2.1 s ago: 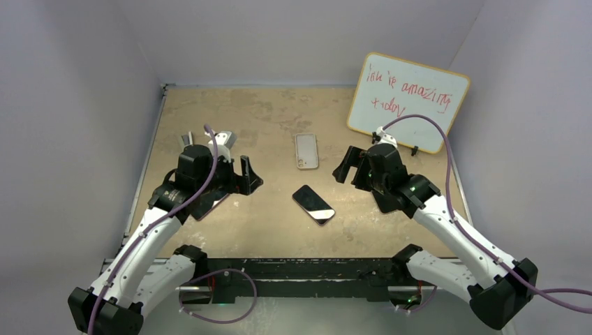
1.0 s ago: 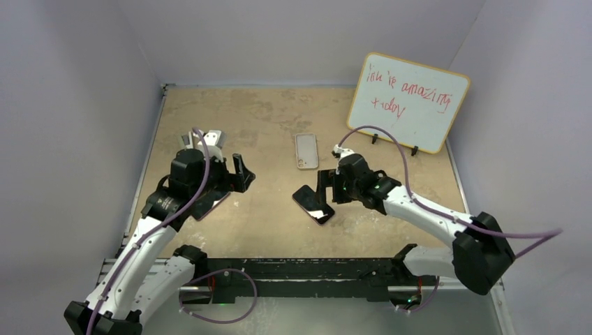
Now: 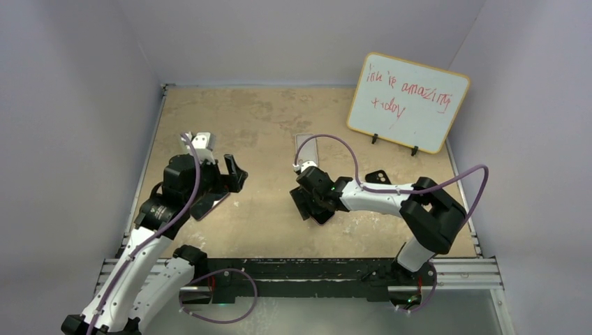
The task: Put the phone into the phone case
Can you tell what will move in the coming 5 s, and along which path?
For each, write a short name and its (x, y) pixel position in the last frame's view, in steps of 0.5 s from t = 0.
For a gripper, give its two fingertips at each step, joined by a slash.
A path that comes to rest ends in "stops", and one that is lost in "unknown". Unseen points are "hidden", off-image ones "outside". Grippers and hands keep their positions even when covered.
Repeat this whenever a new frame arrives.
black phone: (314, 205) (318, 206) (331, 203) (338, 201) (343, 202) (340, 201) (330, 200) (320, 199) (305, 197) (290, 200) (290, 199)
pale pink phone case: (306, 151) (306, 151) (306, 151) (306, 151) (305, 152) (295, 164) (284, 186) (291, 203) stops
robot's left gripper: (220, 172)/(246, 173) (230, 173)/(253, 172) (256, 165)/(272, 163) (287, 156)/(299, 155) (295, 157)/(298, 156) (282, 167)/(283, 167) (271, 196)/(272, 196) (276, 199)/(289, 197) (238, 168)/(264, 165) (223, 177)/(250, 173) (231, 185)/(253, 182)
robot's right gripper: (304, 212)/(325, 200) (311, 212)/(328, 205) (322, 207)/(341, 204) (329, 203)/(349, 202) (334, 204)/(355, 204) (331, 203)/(351, 204) (321, 200)/(340, 201) (313, 200)/(331, 203) (296, 196)/(314, 200) (282, 198)/(300, 202) (281, 199)/(300, 202)

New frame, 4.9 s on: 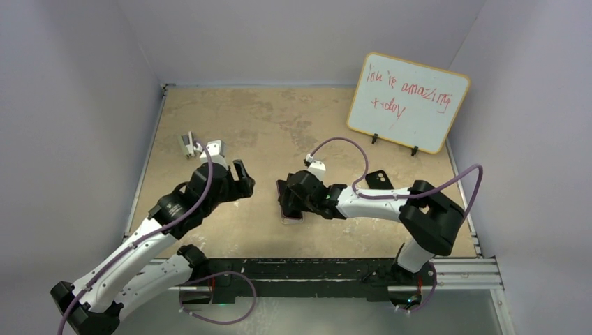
robot's left gripper: (231, 184)/(253, 181) (237, 188)/(258, 185) (257, 194)/(269, 193) (274, 196)/(280, 196) (279, 196)/(283, 195) (281, 194)/(285, 194) (279, 203)/(284, 203) (281, 207)/(284, 206) (279, 207)/(281, 206) stops
robot's right gripper: (282, 198)/(299, 202) (279, 199)/(302, 203) (299, 199)/(312, 200) (299, 199)/(308, 200) (296, 198)/(302, 199) (296, 198)/(302, 198) (298, 202)/(307, 202) (295, 202)/(305, 204) (292, 203)/(300, 207) (290, 202)/(296, 205) (294, 205)/(295, 206)

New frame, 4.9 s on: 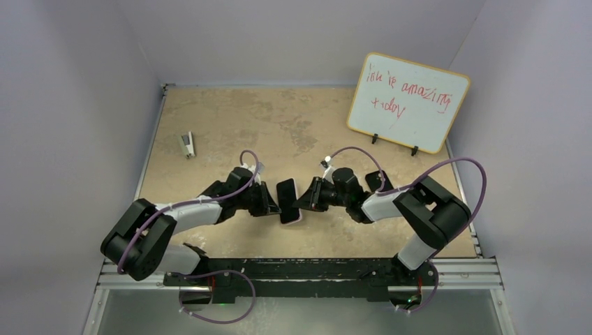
black phone: (289, 201) (288, 198) (286, 191) (284, 186) (283, 182) (281, 181) (283, 166) (284, 167) (286, 167) (285, 174) (284, 176)
pale pink phone case: (289, 202) (289, 199) (286, 192) (284, 187) (283, 182) (281, 181) (283, 166) (284, 167) (286, 167) (285, 174) (284, 176)
robot's left gripper: (280, 211)/(281, 211) (267, 190)/(283, 187) (265, 176)/(279, 178) (268, 169)/(278, 170) (272, 164)/(273, 164) (270, 166)/(274, 165) (275, 186)/(278, 184) (276, 186)/(277, 185) (270, 187)/(276, 185) (270, 176)/(277, 173) (272, 170)/(273, 170)
robot's right gripper: (293, 205)/(295, 206) (294, 202)/(294, 202) (294, 190)/(294, 190) (295, 186)/(295, 185) (294, 189)/(294, 188) (293, 186)/(293, 186) (293, 174)/(293, 174) (293, 174)/(293, 174) (294, 177)/(294, 177) (294, 182)/(294, 182) (293, 184)/(293, 184)

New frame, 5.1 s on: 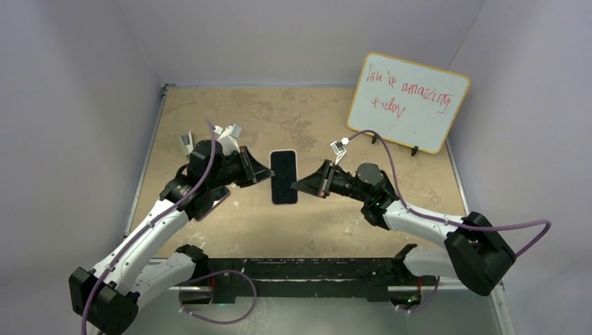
black phone: (284, 177) (287, 171) (292, 163) (293, 165) (292, 171) (288, 177) (286, 183) (284, 178) (280, 168) stops
pale pink phone case: (284, 177) (287, 171) (292, 163) (293, 165) (292, 171) (288, 177) (286, 183) (284, 178) (280, 168) stops
robot's left gripper: (270, 172)/(272, 171) (267, 184)/(276, 181) (278, 186)/(281, 182) (279, 185)/(280, 184) (265, 177)/(275, 174) (268, 162)/(278, 161) (275, 158)/(277, 158) (266, 163)/(273, 162) (251, 164)/(264, 165) (264, 172)/(276, 170) (277, 169)/(284, 167)
robot's right gripper: (292, 185)/(292, 185) (297, 171)/(297, 171) (300, 172)/(300, 172) (300, 174)/(300, 174) (297, 183)/(298, 183) (295, 190)/(295, 190) (294, 191)/(294, 191) (292, 191)/(292, 191) (290, 173)/(290, 173) stops

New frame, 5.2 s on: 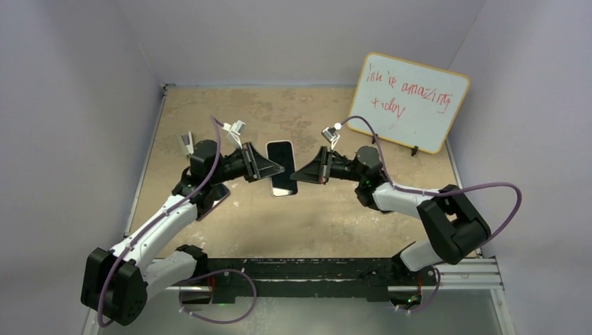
black phone: (282, 168) (283, 165) (286, 163) stops
pale pink phone case: (282, 168) (283, 165) (286, 163) stops
black phone case: (383, 192) (383, 192) (383, 192) (383, 192) (383, 192) (383, 192) (383, 192) (375, 196) (361, 204) (348, 211) (339, 215)
robot's left gripper: (282, 168)/(283, 168) (284, 163)/(285, 163) (284, 163)/(285, 163) (285, 165)/(287, 164) (290, 155)/(293, 154) (276, 158)/(290, 152) (253, 165)/(275, 161) (236, 178)/(260, 178) (229, 173)/(255, 174) (214, 173)/(241, 169) (185, 199)/(207, 181)
robot's right gripper: (290, 176)/(291, 176) (293, 182)/(296, 183) (294, 183)/(294, 184) (299, 175)/(313, 179) (319, 177)/(342, 181) (334, 180)/(360, 183) (351, 182)/(374, 185) (360, 186)/(375, 188) (367, 185)/(368, 185) (342, 195)/(342, 195) (319, 203)/(324, 205)

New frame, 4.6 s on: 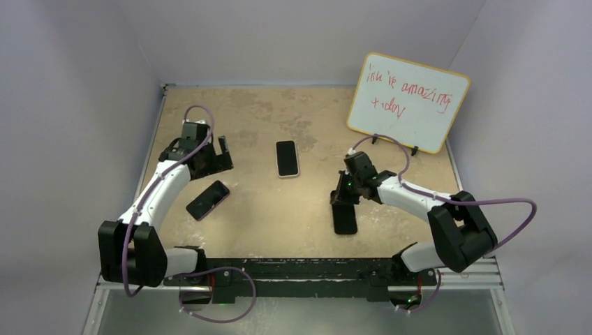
black phone with purple edge: (208, 200) (208, 200) (211, 201) (224, 207) (245, 215) (263, 220) (270, 220) stops
robot's left gripper: (203, 175)/(230, 167) (184, 199)/(205, 181) (188, 201)/(208, 183) (203, 203)/(219, 185) (234, 217)/(247, 200) (249, 226)/(263, 210) (262, 217)/(277, 203) (210, 163)/(239, 153) (150, 175)/(181, 156) (146, 177)/(177, 157) (146, 177)/(177, 157)
robot's right gripper: (332, 201)/(332, 201) (316, 200)/(325, 204) (309, 187)/(328, 194) (311, 185)/(329, 191) (310, 185)/(328, 191) (303, 192)/(321, 198) (295, 195)/(315, 199) (277, 203)/(302, 208) (258, 211)/(284, 214) (259, 216)/(285, 216) (260, 217)/(280, 216)

